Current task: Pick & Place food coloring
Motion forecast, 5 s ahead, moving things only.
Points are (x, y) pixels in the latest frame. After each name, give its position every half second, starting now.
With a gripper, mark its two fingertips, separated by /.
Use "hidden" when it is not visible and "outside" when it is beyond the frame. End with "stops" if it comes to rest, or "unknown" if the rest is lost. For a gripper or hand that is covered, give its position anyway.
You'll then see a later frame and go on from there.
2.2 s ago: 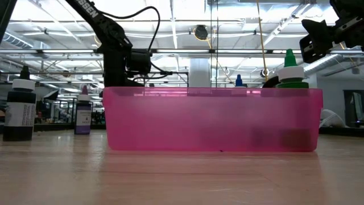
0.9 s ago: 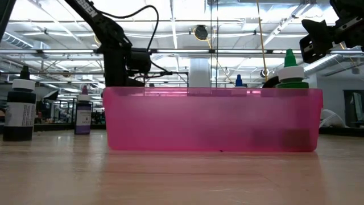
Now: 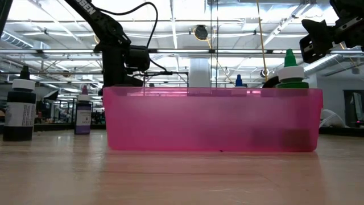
pink food coloring bottle: hidden hidden hidden hidden hidden hidden hidden hidden (138, 87) (162, 87) hidden
robot's left gripper: (115, 121)/(117, 122) (113, 121)/(115, 122) (110, 121)/(114, 122) (110, 121)/(115, 122) (109, 123)/(114, 125) (111, 124)/(116, 125) (112, 124)/(115, 125) (113, 122)/(114, 123) (144, 76)/(145, 76) (171, 90)/(171, 90) (181, 120)/(181, 120)

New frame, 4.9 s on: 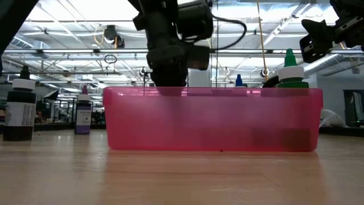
red food coloring bottle: hidden hidden hidden hidden hidden hidden hidden hidden (154, 80) (181, 83) (187, 95)
robot's left gripper: (181, 117)/(181, 116) (183, 120)/(183, 119) (156, 85)/(155, 81) (122, 106)/(128, 104) (110, 119)/(117, 119) (110, 127)/(117, 127) (110, 127)/(115, 127) (117, 117)/(118, 116) (155, 73)/(155, 72) (181, 84)/(180, 82) (187, 105)/(186, 105)

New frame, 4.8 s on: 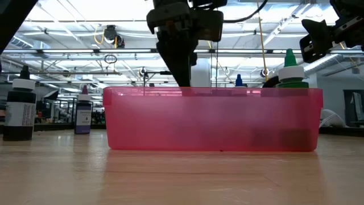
robot's left gripper: (188, 93)/(188, 91) (187, 116)/(186, 116) (188, 123)/(187, 122) (197, 105)/(196, 102) (152, 83)/(154, 82) (139, 109)/(147, 108) (138, 126)/(145, 128) (138, 126)/(145, 127) (139, 126)/(142, 127) (141, 125)/(142, 126) (145, 73)/(145, 73)

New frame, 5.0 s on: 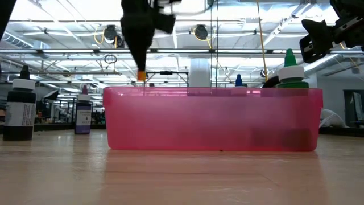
orange food coloring bottle: (141, 71) (160, 99) (180, 125) (186, 131) stops
robot's left gripper: (145, 73)/(145, 73) (165, 98)/(163, 98) (180, 121)/(178, 121) (188, 125)/(183, 126) (182, 77)/(175, 74) (168, 77)/(173, 75) (167, 104)/(171, 105) (167, 116)/(172, 117) (168, 121)/(173, 122) (167, 129)/(172, 130) (167, 125)/(172, 127)

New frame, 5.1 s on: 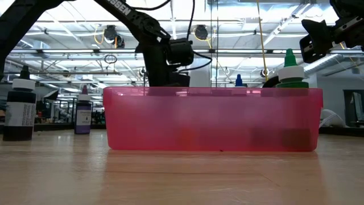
robot's left gripper: (167, 123)/(172, 124) (166, 122)/(170, 124) (168, 123)/(170, 123) (167, 126)/(172, 127) (168, 129)/(171, 129) (169, 131)/(170, 131) (162, 96)/(163, 95) (162, 90)/(161, 89) (167, 133)/(166, 133) (164, 134)/(162, 134) (174, 66)/(175, 65)

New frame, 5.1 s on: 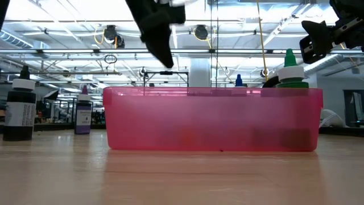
yellow food coloring bottle: hidden hidden hidden hidden hidden hidden (177, 73) (172, 55) (164, 115) (164, 131) (164, 132)
robot's left gripper: (173, 70)/(174, 68) (183, 99)/(184, 100) (188, 116)/(188, 117) (190, 122)/(189, 124) (190, 123)/(190, 124) (190, 122)/(190, 122) (180, 73)/(178, 73) (177, 50)/(173, 48) (168, 105)/(165, 105) (167, 116)/(162, 116) (162, 82)/(152, 78)

